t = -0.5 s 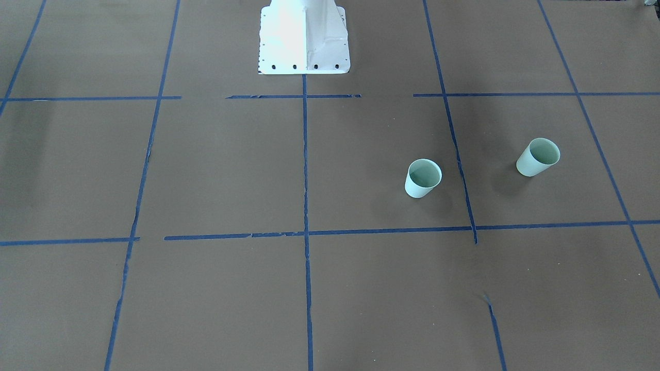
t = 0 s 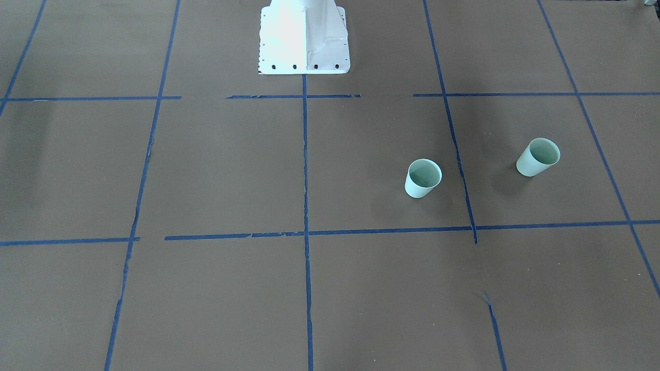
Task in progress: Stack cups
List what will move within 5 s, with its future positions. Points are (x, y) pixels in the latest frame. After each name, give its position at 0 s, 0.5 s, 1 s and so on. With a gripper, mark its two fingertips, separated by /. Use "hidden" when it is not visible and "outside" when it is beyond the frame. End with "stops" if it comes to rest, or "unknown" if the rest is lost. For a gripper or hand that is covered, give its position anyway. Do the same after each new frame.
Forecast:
mint green cup: (537, 157) (537, 157) (537, 157) (537, 157) (537, 157) (537, 157) (538, 156) (538, 155) (519, 153) (491, 150) (462, 147)
robot's left gripper: outside outside outside/(657, 148) (632, 157)/(597, 159) (599, 147)/(568, 147) (584, 146)/(554, 147) (573, 147)/(544, 148) (560, 151)/(546, 152) (548, 143)/(547, 143) (527, 130)/(526, 130) (481, 140)/(481, 140)

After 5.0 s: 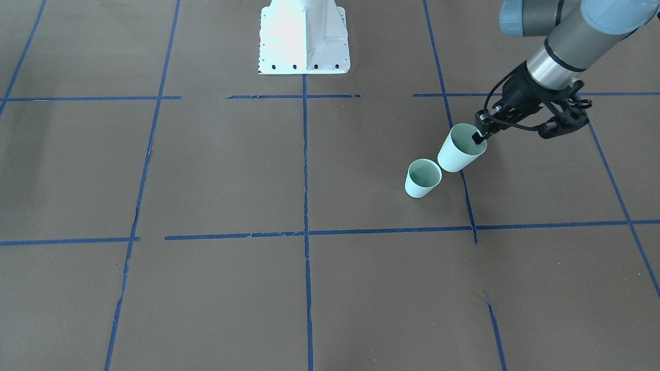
mint green cup: (461, 147) (450, 154) (438, 161) (431, 166) (428, 169) (425, 173) stops
robot's left gripper: (478, 141)/(477, 141) (446, 154)/(445, 154) (447, 158)/(446, 158) (445, 157)/(444, 157) (446, 156)/(443, 157) (466, 150)/(437, 156) (561, 156)/(525, 154) outside outside stops

